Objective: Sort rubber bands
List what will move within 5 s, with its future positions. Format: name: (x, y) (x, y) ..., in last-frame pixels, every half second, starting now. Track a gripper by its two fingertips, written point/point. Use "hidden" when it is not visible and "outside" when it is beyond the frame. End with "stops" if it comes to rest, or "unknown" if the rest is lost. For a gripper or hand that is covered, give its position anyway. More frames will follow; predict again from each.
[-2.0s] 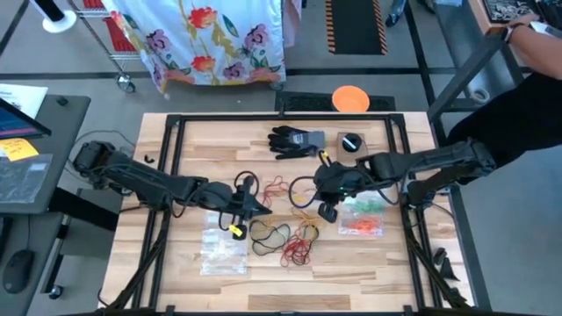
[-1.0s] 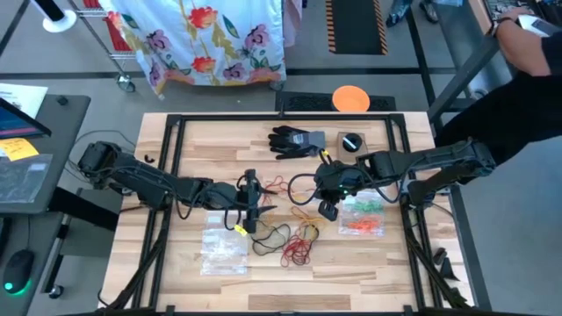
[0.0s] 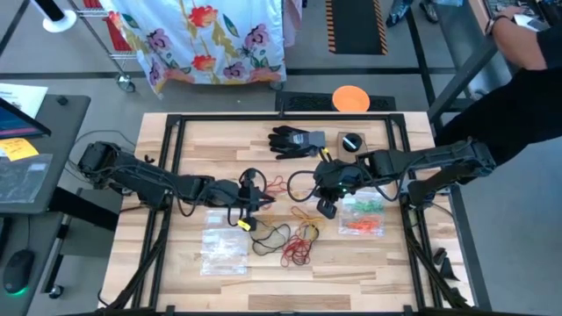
clear zip bag with yellow bands: (298, 194) (297, 197) (290, 200) (284, 201) (284, 201) (287, 195) (300, 176) (311, 184) (312, 188) stops
robot's left gripper: (276, 200)/(276, 200) (279, 194)/(279, 194) (280, 196)/(280, 197) (283, 199)/(283, 199) (284, 197)/(284, 198) (282, 189)/(282, 196) (272, 207)/(272, 213) (292, 205)/(293, 210) (293, 210)/(294, 214) (288, 213)/(288, 214) (280, 209)/(280, 209)
robot's right gripper: (314, 195)/(315, 195) (316, 204)/(316, 203) (310, 200)/(310, 200) (301, 200)/(301, 200) (300, 201)/(301, 200) (300, 195)/(300, 194) (315, 174)/(316, 174) (318, 182)/(318, 182) (321, 183)/(321, 183) stops

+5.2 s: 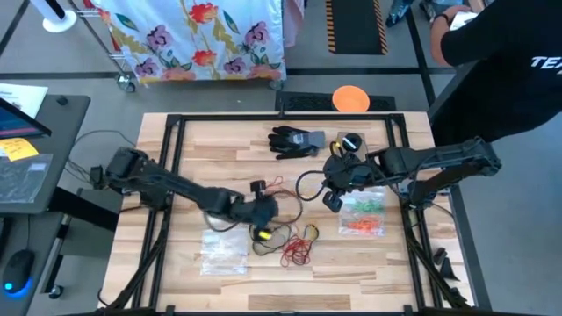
clear zip bag with yellow bands: (313, 190) (305, 194) (299, 198) (299, 197) (299, 198) (299, 198) (299, 199) (299, 200) (294, 201) (282, 200) (274, 195)
yellow rubber band: (286, 220) (280, 218) (275, 216) (275, 215) (268, 212) (266, 210) (267, 208) (265, 205) (262, 198) (266, 188) (272, 187)
red rubber band: (287, 222) (281, 219) (276, 217) (276, 216) (270, 214) stops
robot's left gripper: (278, 208)/(278, 208) (272, 209)/(272, 209) (274, 206)/(274, 207) (272, 204)/(273, 208) (264, 202)/(265, 208) (259, 195)/(260, 200) (261, 194)/(262, 200) (256, 195)/(256, 195) (261, 199)/(261, 199) (263, 182)/(263, 182) (266, 182)/(266, 182)
robot's right gripper: (322, 185)/(323, 184) (316, 194)/(316, 194) (317, 194)/(317, 193) (317, 194)/(317, 193) (317, 195)/(317, 195) (317, 195)/(317, 195) (317, 197)/(318, 196) (318, 197)/(318, 197) (315, 198)/(315, 197) (297, 203)/(297, 203) (286, 200)/(286, 200)

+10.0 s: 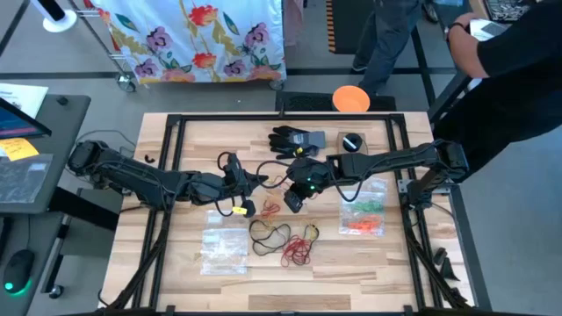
clear zip bag with yellow bands: (270, 189) (271, 191) (269, 197) (270, 198) (272, 196) (272, 198) (273, 205) (270, 209) (270, 204) (277, 195) (282, 192)
yellow rubber band: (275, 189) (274, 193) (271, 203) (271, 204) (273, 202) (272, 203) (275, 211) (273, 215) (272, 209) (279, 200) (285, 196)
robot's left gripper: (268, 177)/(268, 177) (262, 174)/(264, 179) (248, 175)/(250, 180) (244, 176)/(246, 181) stops
robot's right gripper: (285, 194)/(285, 194) (286, 195)/(286, 194) (288, 203)/(288, 203) (287, 199)/(287, 199) (285, 190)/(285, 190) (282, 193)/(282, 193) (284, 202)/(284, 202) (285, 208)/(285, 208) (287, 197)/(287, 196) (302, 189)/(302, 189) (301, 203)/(301, 203)

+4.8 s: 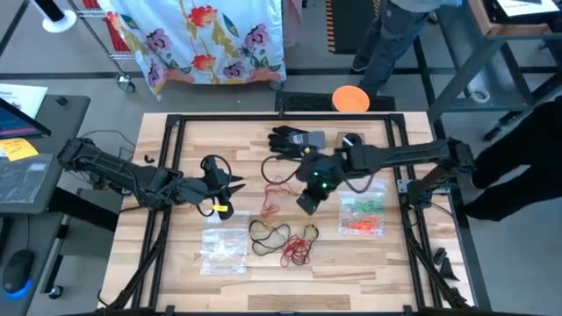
clear zip bag with yellow bands: (283, 190) (282, 193) (282, 197) (283, 201) (282, 205) (281, 205) (280, 207) (278, 209) (279, 202) (283, 191) (284, 190)
yellow rubber band: (285, 195) (284, 198) (285, 202) (286, 207) (286, 210) (283, 210) (282, 211) (279, 213) (282, 206) (287, 194) (288, 192)
robot's left gripper: (244, 179)/(246, 184) (244, 179)/(246, 185) (262, 214)/(262, 220) (281, 196)/(283, 202) (282, 210)/(283, 215) (284, 209)/(285, 213) (283, 210)/(283, 210) (276, 202)/(276, 202) (274, 200)/(274, 200) (278, 196)/(278, 196) (286, 193)/(286, 193)

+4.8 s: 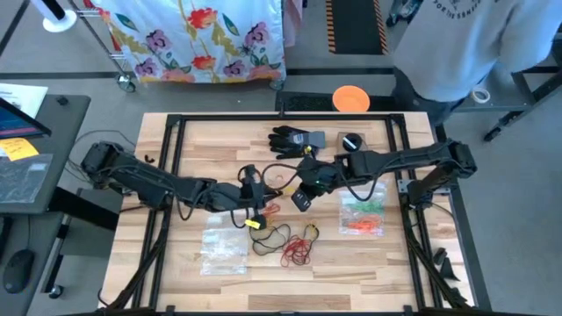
clear zip bag with yellow bands: (284, 189) (284, 193) (283, 195) (282, 195) (282, 195) (281, 191) (281, 186) (286, 184) (293, 185) (289, 199) (281, 217)
yellow rubber band: (288, 190) (287, 195) (287, 197) (286, 199) (285, 199) (283, 197) (282, 191) (287, 188) (295, 189) (291, 203) (283, 220)
robot's left gripper: (282, 192)/(282, 192) (289, 191)/(289, 191) (283, 195)/(283, 195) (281, 197)/(281, 197) (282, 200)/(282, 206) (274, 198)/(273, 208) (267, 203)/(264, 213) (253, 189)/(249, 200) (249, 207)/(246, 217) (259, 229)/(254, 240) (270, 212)/(270, 222)
robot's right gripper: (296, 192)/(296, 192) (297, 202)/(297, 202) (295, 200)/(295, 200) (292, 203)/(292, 202) (292, 200)/(292, 200) (291, 197)/(292, 196) (291, 195)/(292, 195) (293, 193)/(294, 193) (311, 180)/(312, 180) (314, 198)/(314, 197) (297, 211)/(297, 211)

